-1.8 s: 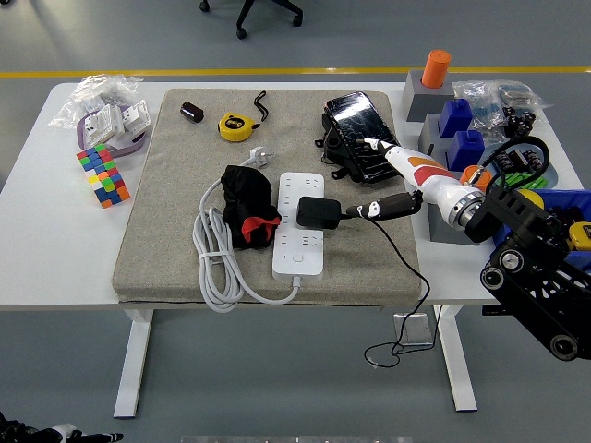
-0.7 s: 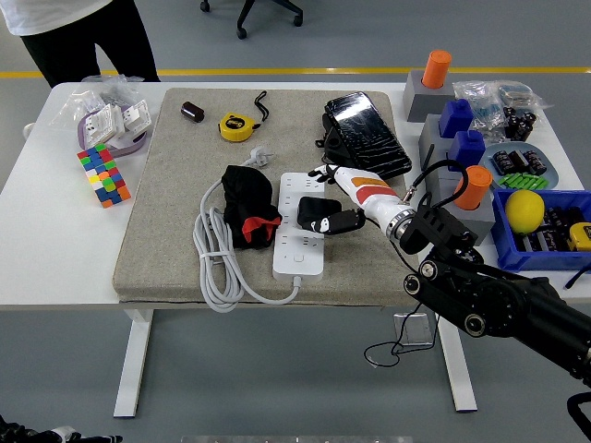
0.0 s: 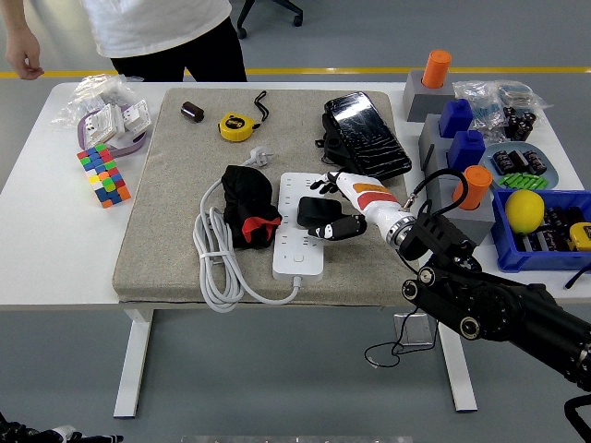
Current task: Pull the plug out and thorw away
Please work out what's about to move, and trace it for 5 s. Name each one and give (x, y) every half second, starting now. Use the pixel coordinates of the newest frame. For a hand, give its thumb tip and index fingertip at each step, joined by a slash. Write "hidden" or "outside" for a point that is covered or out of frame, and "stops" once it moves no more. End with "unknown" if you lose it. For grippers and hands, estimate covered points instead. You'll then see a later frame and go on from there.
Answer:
black power adapter plug: (319, 213) (319, 216) (319, 217) (316, 213) (328, 203) (364, 203) (370, 215) (372, 217) stops
right robot hand: (308, 232)/(311, 186) (312, 233)/(309, 193) (315, 235)/(307, 198) (313, 231)/(303, 194) (324, 220)/(315, 184) (360, 220)/(353, 185) (359, 231)/(361, 196) (340, 223)/(343, 183) (319, 247)/(311, 207) (301, 290)/(280, 254) (298, 298)/(273, 265)
human hand on the left: (36, 68)/(41, 74) (68, 27)/(70, 33) (88, 7)/(89, 13) (90, 14)/(93, 20) (93, 17)/(96, 23) (98, 22)/(100, 28) (104, 36)/(105, 41) (111, 47)/(112, 52) outside outside outside

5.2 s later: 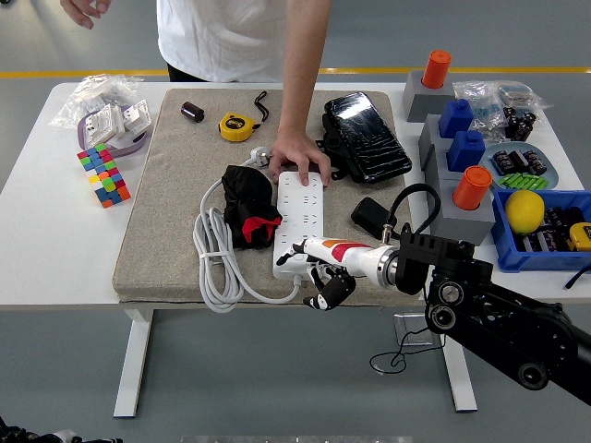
right robot hand: (305, 301)/(278, 264) (317, 287)/(291, 245) (320, 297)/(294, 256) (323, 297)/(296, 256) (318, 285)/(291, 241) (309, 244)/(284, 193) (335, 214)/(334, 139) (389, 161)/(400, 125) (446, 155)/(453, 120) (437, 179)/(449, 141) (438, 175)/(451, 137)
human hand on the right: (275, 180)/(305, 184) (275, 180)/(305, 184) (275, 180)/(305, 184) (275, 180)/(305, 184) (275, 180)/(305, 184) (280, 169)/(304, 176) (257, 53)/(274, 64) (90, 18)/(102, 18) outside outside outside
human hand on the left: (102, 11)/(98, 17) (105, 54)/(100, 59) (102, 54)/(98, 60) (100, 53)/(95, 58) (97, 51)/(92, 55) outside outside outside outside outside outside

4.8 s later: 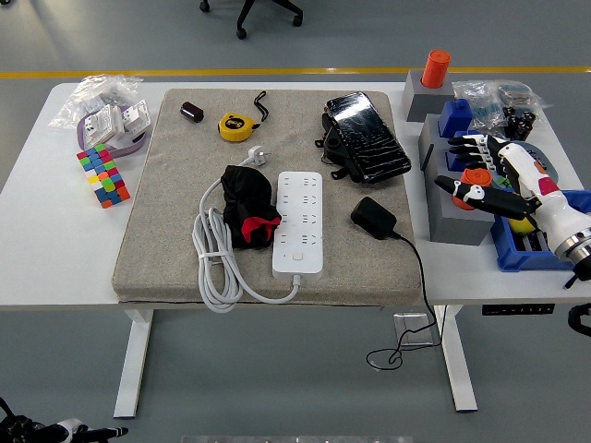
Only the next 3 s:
right robot hand: (436, 180)/(449, 141) (442, 167)/(455, 131) (440, 172)/(453, 136) (439, 175)/(452, 139) (440, 176)/(455, 140) stops

